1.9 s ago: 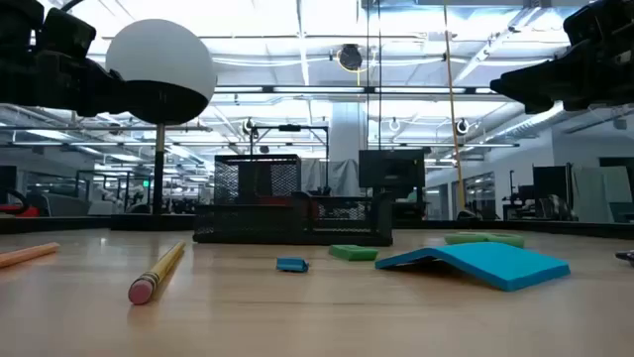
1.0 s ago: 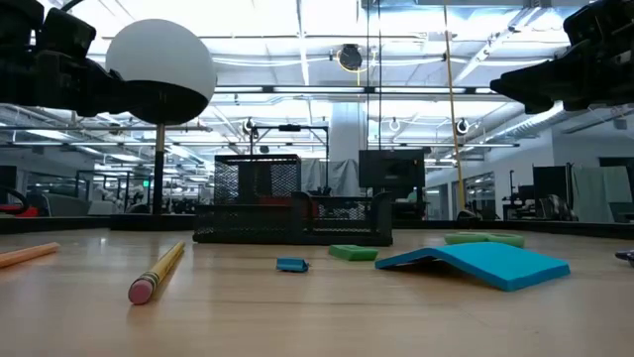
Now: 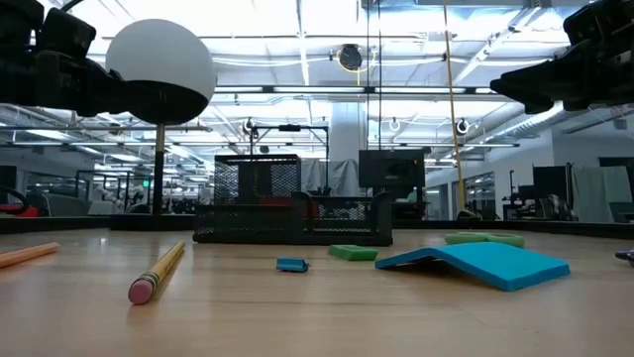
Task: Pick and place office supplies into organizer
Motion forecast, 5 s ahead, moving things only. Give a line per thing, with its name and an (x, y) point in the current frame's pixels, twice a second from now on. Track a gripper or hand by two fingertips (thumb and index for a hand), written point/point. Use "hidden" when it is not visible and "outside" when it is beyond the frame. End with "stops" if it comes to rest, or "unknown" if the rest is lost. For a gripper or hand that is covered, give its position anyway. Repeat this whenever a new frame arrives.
yellow pencil: (158, 272) (158, 272) (158, 272) (158, 272) (158, 272) (158, 272) (156, 272) (148, 272) (141, 273) (130, 273) (126, 273)
hand on the right: outside outside outside (567, 218)/(572, 226) (490, 212)/(492, 221) (413, 206)/(413, 215) (342, 203)/(340, 213) (277, 205)/(278, 214) (212, 206)/(215, 215) (162, 205)/(165, 213) (105, 208)/(108, 216)
robot's left gripper: (176, 112)/(171, 112) (176, 112)/(171, 112) (176, 112)/(171, 112) (176, 112)/(171, 112) (176, 112)/(171, 112) (176, 112)/(171, 112) (176, 113)/(172, 108) (178, 98)/(175, 88) (175, 59)/(172, 46) (194, 33)/(192, 20) (228, 18)/(226, 4)
robot's right gripper: (501, 89)/(493, 94) (501, 89)/(493, 94) (501, 89)/(493, 94) (501, 89)/(493, 95) (500, 79)/(492, 91) (499, 66)/(492, 80) (499, 57)/(491, 73) (494, 31)/(486, 44) (477, 23)/(471, 32) (467, 22)/(461, 29) (479, 57)/(468, 60)

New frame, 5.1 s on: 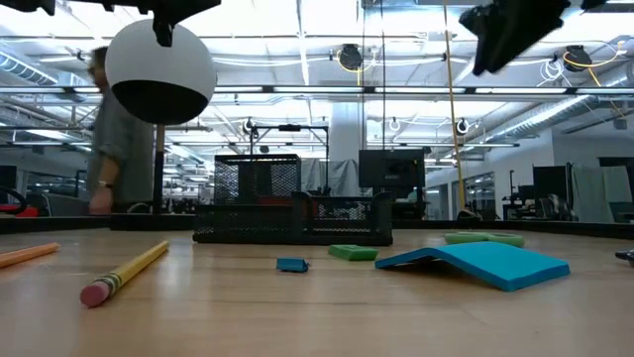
hand on the right: (90, 209)/(93, 217) (27, 196)/(30, 205) (66, 191)/(71, 199) (73, 189)/(77, 197) (61, 200)/(66, 208) (59, 209)/(64, 217) (44, 207)/(48, 216) (42, 204)/(47, 213) (32, 203)/(37, 211) (22, 213)/(26, 221) outside
robot's right gripper: (492, 72)/(479, 76) (519, 100)/(490, 106) (532, 129)/(496, 133) (528, 159)/(492, 161) (535, 194)/(497, 193) (534, 214)/(496, 212) (540, 221)/(500, 219) (551, 237)/(511, 234) (567, 253)/(526, 250) (549, 244)/(518, 243) (530, 243)/(521, 243)

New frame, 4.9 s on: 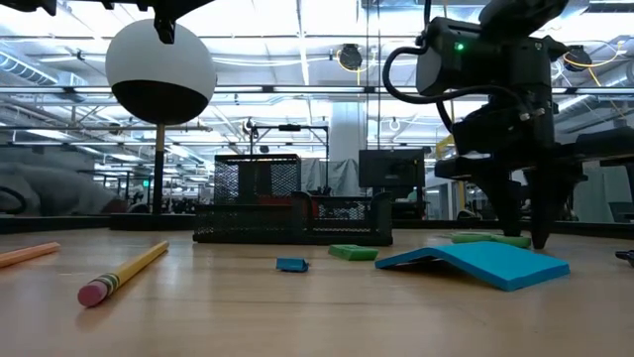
green-handled scissors: (487, 239) (484, 235) (466, 223) (450, 204) (427, 168) (389, 115) (356, 59) (333, 12) (326, 12) (318, 12) (308, 16)
hand on the right: outside outside outside outside outside outside (0, 122)/(0, 128) (1, 121)/(1, 128) (15, 149)/(17, 157) (29, 178)/(33, 187) (47, 199)/(52, 209)
robot's left gripper: (227, 12)/outside (227, 12)/outside (227, 12)/outside (227, 12)/outside (227, 12)/outside (227, 12)/outside (227, 5)/outside outside outside outside outside
robot's right gripper: (535, 244)/(520, 243) (522, 242)/(520, 242) (517, 236)/(515, 236) (477, 194)/(476, 194) (442, 152)/(441, 152) (394, 106)/(394, 107) outside outside outside outside outside

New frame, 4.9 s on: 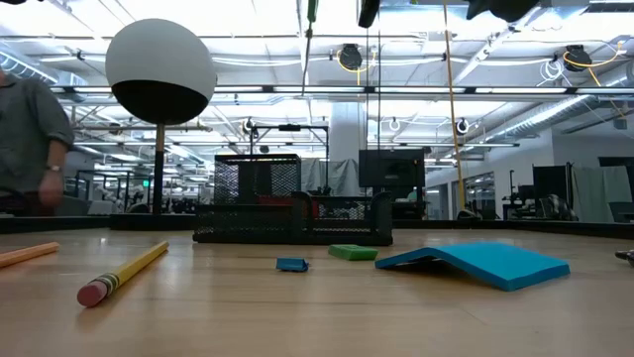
green-handled scissors: (312, 12) (298, 28) (284, 45) (282, 71) (289, 100) (295, 125) (294, 140) stops
hand on the left: outside outside (5, 204)/(2, 213) (37, 212)/(32, 222) (116, 217)/(111, 227) (213, 212)/(209, 223) (299, 204)/(298, 214) (377, 199)/(378, 208) (431, 206)/(430, 216) (485, 214)/(481, 224) (573, 218)/(568, 228)
hand on the right: (40, 198)/(45, 208) (68, 202)/(73, 212) (97, 207)/(101, 216) outside outside outside outside outside outside outside outside
robot's right gripper: outside outside outside (275, 25)/(275, 26) (296, 57)/(296, 58) (292, 75)/(293, 80) (292, 73)/(294, 90) (291, 62)/(293, 97) (296, 61)/(302, 97) (306, 72)/(315, 105) (323, 64)/(331, 95)

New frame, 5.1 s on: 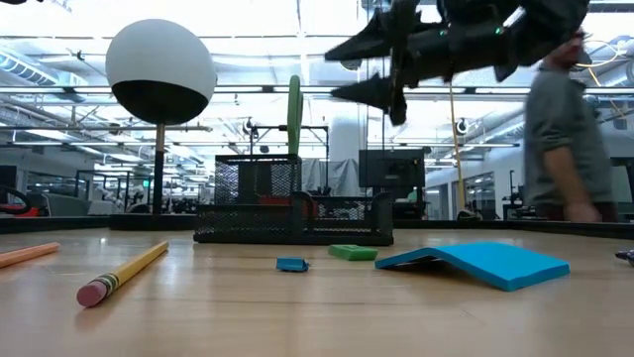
robot's right gripper: (329, 56)/(336, 88) (360, 32)/(363, 63) (381, 2)/(371, 34) outside/(375, 27) (396, 27)/(384, 40) (389, 82)/(374, 83) (379, 149)/(361, 143) (371, 180)/(352, 167) (357, 218)/(335, 194) (350, 229)/(331, 202) (352, 235)/(333, 209)

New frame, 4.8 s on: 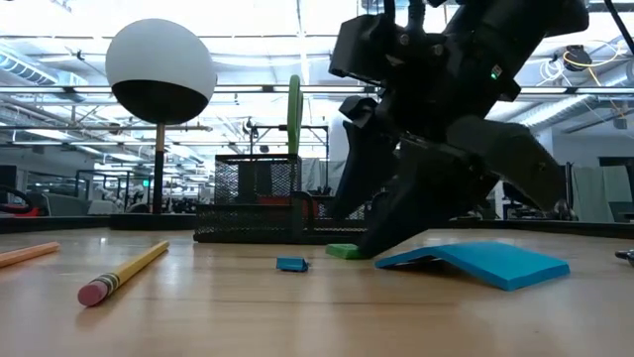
green eraser: (348, 251) (346, 251) (345, 251) (344, 251) (343, 251) (343, 251) (342, 247) (334, 234) (316, 213) (294, 189) (272, 165)
robot's right gripper: (355, 232)/(334, 206) (348, 263)/(330, 234) (351, 266)/(339, 249) (353, 266)/(344, 256) (352, 266)/(347, 262) (350, 266)/(349, 265) (333, 227)/(333, 227) (323, 210)/(323, 210) (313, 179)/(313, 179) (292, 148)/(292, 148) (269, 132)/(269, 132)

